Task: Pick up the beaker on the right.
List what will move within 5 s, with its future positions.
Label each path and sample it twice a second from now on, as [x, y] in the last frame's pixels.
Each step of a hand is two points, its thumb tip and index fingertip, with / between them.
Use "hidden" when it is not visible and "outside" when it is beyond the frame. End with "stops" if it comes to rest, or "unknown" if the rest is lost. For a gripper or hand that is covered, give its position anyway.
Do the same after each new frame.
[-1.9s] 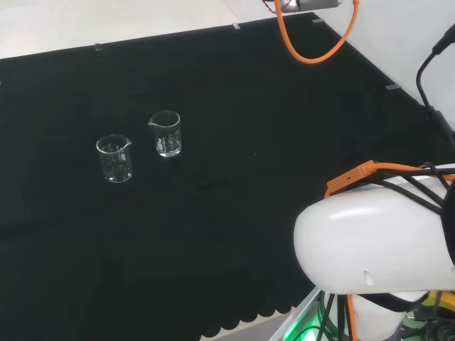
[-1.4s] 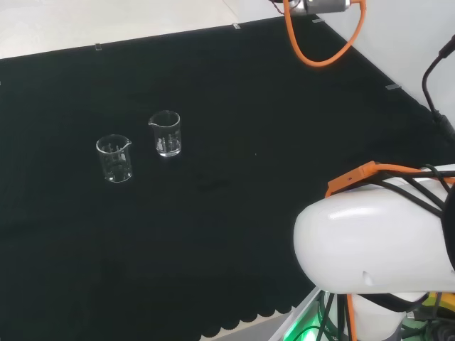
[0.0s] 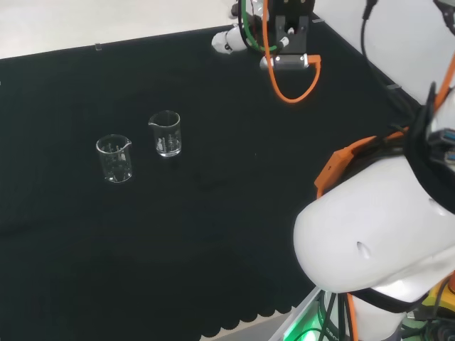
five-fingered robot hand: [215, 43]/[230, 14] [202, 54]/[214, 24] [195, 67]/[206, 32] [190, 80]/[200, 42] [187, 93]/[194, 54] [184, 106]/[187, 66] [186, 116]/[187, 76] [187, 123]/[189, 84] [183, 129]/[183, 92] [178, 133]/[178, 97] [174, 137]/[172, 102]

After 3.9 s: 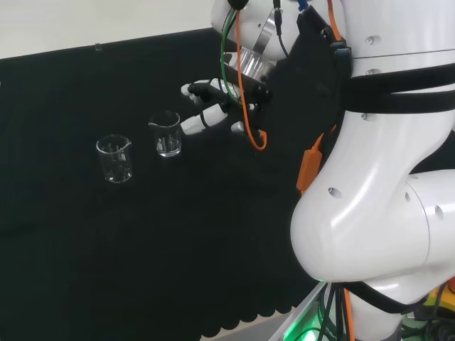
five-fingered robot hand: [183, 128]/[184, 91] [179, 132]/[179, 96] [175, 136]/[173, 101] [171, 139]/[169, 104] [169, 140]/[167, 105] [166, 141]/[165, 106] [164, 141]/[163, 104] [162, 142]/[161, 104] [161, 142]/[159, 105] [158, 143]/[156, 106] [157, 143]/[155, 108]

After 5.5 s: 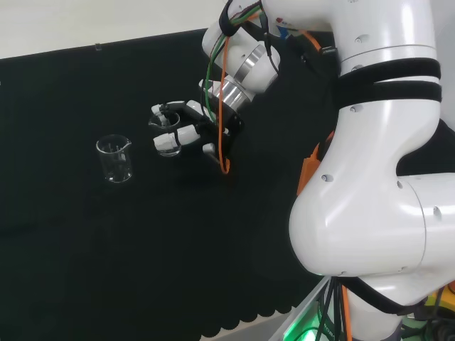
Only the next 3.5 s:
clear glass beaker: [167, 134] [167, 134] [167, 134] [168, 134] [168, 128] [165, 119] [163, 117] [163, 116]
five-fingered robot hand: [156, 143]/[154, 110] [154, 143]/[154, 116] [154, 143]/[154, 117] [154, 141]/[154, 119] [153, 134]/[153, 114] [149, 126]/[150, 104] [146, 126]/[145, 104] [146, 126]/[145, 104]

